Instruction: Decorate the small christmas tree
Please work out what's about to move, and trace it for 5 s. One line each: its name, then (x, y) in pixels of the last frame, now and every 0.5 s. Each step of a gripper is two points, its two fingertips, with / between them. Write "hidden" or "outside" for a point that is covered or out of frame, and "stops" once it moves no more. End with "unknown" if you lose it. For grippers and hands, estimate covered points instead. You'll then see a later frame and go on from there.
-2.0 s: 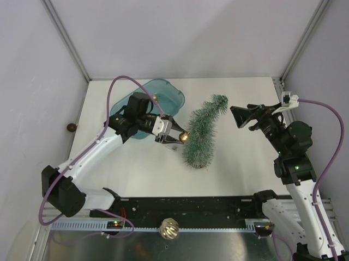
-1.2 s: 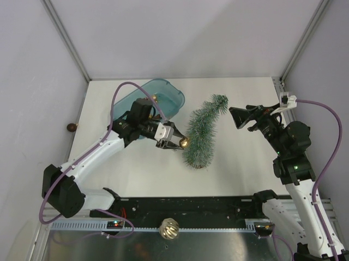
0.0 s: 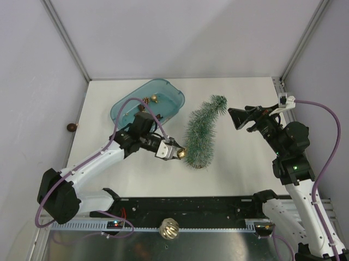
small gold ball ornament: (154, 98) (154, 98) (154, 98) (154, 98) (154, 98) (154, 98) (154, 98) (155, 99) (157, 94) (167, 90) (180, 106)
robot's left gripper: (184, 151)/(181, 158) (186, 144)/(181, 160) (175, 131)/(174, 151) (148, 100)/(157, 109) (152, 91)/(159, 94) (152, 94)/(160, 96) (151, 96)/(159, 97) (153, 100)/(158, 100) (157, 98)/(162, 99) (161, 81)/(166, 85) (181, 108)/(184, 114)
robot's right gripper: (230, 108)/(246, 106) (230, 108)/(245, 106) (230, 108)/(246, 106) (234, 109)/(250, 107) (234, 111)/(251, 109) (233, 112)/(250, 111) (232, 112)/(250, 111) (232, 112)/(249, 111) (232, 112)/(249, 111) stops

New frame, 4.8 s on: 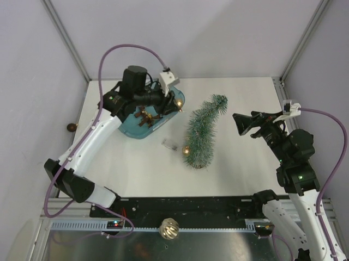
small gold ball ornament: (178, 103) (183, 110) (179, 118) (178, 123) (181, 122) (184, 121) (185, 122) (187, 123) (184, 131) (179, 135) (155, 149)
robot's left gripper: (177, 102)/(180, 108) (182, 108)/(185, 114) (176, 119)/(179, 125) (176, 122)/(179, 127) (180, 122)/(184, 127) (182, 121)/(186, 126) (184, 121)/(187, 126) (186, 122)/(189, 126) (182, 134)/(185, 138) (180, 132)/(183, 137) (179, 131)/(185, 140)

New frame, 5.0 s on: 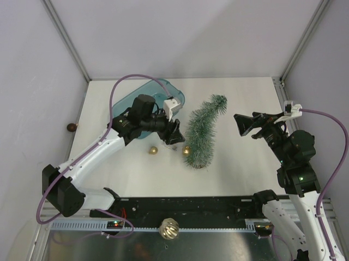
small gold ball ornament: (153, 151) (148, 145) (146, 142) stops
brown ribbon bow: hidden (151, 119) (151, 119) (150, 114) (150, 114) (150, 114) (150, 114) (151, 113) (152, 111) (151, 108) (154, 86)
robot's left gripper: (179, 131)/(185, 140) (151, 116)/(163, 124) (138, 112)/(149, 114) (143, 112)/(146, 112) (148, 106)/(148, 106) (148, 81)/(158, 86) (140, 109)/(151, 112) (144, 116)/(148, 117) (146, 116)/(152, 118) (149, 118)/(149, 118) (146, 93)/(146, 93)

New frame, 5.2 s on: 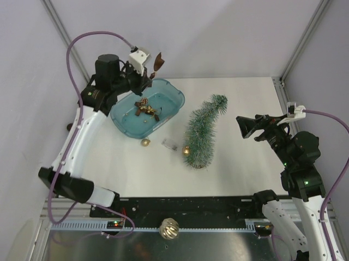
brown ribbon bow: (156, 67) (185, 95) (209, 124) (212, 128) (211, 134) (208, 144) (209, 165) stops
brown ribbon with gold bells: (147, 111) (147, 111) hidden hidden hidden hidden (147, 111) (147, 111) (149, 111) (153, 105) (167, 90)
robot's left gripper: (152, 81)/(152, 81) (181, 103)/(181, 103) (197, 132)/(197, 132) (198, 132)/(198, 132) (195, 128)/(196, 137) (193, 119)/(197, 141) (175, 94)/(185, 115) (133, 96)/(147, 102) (137, 104)/(150, 107) (145, 109)/(147, 109) (159, 77)/(160, 77)

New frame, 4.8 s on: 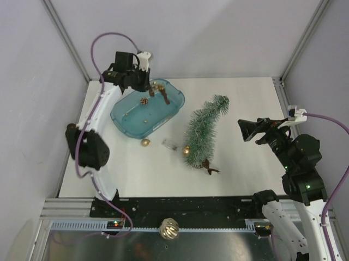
brown ribbon with gold bells: (159, 91) (179, 98) (183, 134) stops
small pine cone: (144, 101) (144, 101) (144, 101) (144, 101) (144, 101) (145, 101) (147, 100) (149, 99) (155, 98) (167, 99) (182, 104)
robot's left gripper: (150, 88)/(151, 88) (174, 81)/(176, 82) (180, 85)/(181, 87) (146, 78)/(163, 90) (137, 97)/(152, 99) (140, 98)/(155, 100) (143, 102)/(153, 103) (148, 100)/(151, 101) (152, 95)/(156, 96) (164, 101)/(166, 107) (181, 103)/(183, 110)

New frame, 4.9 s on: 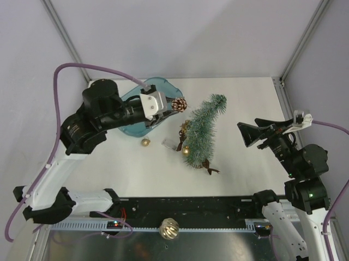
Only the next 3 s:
small pine cone: (179, 104) (206, 98) (211, 95) (211, 99) (207, 104) (199, 109) (193, 114)
robot's left gripper: (177, 102)/(179, 110) (203, 96)/(204, 103) (208, 93)/(209, 100) (207, 98)/(209, 104) (205, 99)/(207, 110) (199, 101)/(202, 113) (197, 96)/(203, 119)

